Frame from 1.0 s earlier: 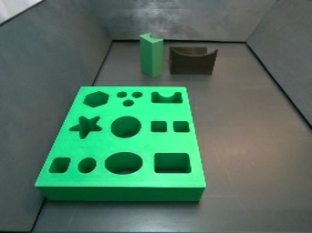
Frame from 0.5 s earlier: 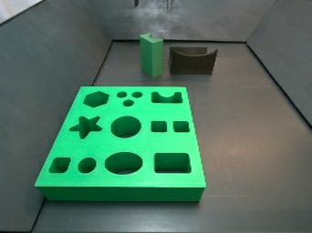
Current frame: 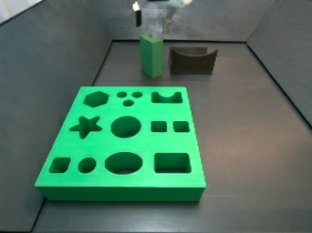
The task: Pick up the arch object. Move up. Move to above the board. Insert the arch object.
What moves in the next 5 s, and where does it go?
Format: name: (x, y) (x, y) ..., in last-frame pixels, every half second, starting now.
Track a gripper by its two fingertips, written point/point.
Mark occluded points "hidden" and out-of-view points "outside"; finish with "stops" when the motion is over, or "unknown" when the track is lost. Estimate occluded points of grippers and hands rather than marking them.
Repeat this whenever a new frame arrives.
green arch block: (152, 55) (152, 55) (156, 57) (157, 58) (159, 54) (160, 32) (164, 14) (168, 3) (166, 0) hidden hidden
gripper: (166, 35)/(142, 28) (165, 54)/(146, 44) (163, 55)/(154, 50) (164, 56)/(155, 51) (165, 53)/(157, 48) (166, 30)/(157, 26) (170, 3)/(161, 0) outside outside outside outside

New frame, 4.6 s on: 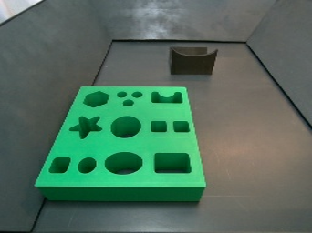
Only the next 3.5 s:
green arch block: hidden hidden hidden (176, 42) (173, 57) (171, 70) (169, 76) (167, 81)
gripper: outside outside outside (193, 47)/(171, 47) (187, 62)/(167, 63) (182, 66)/(163, 66) (180, 70)/(160, 72) (177, 77)/(158, 78)

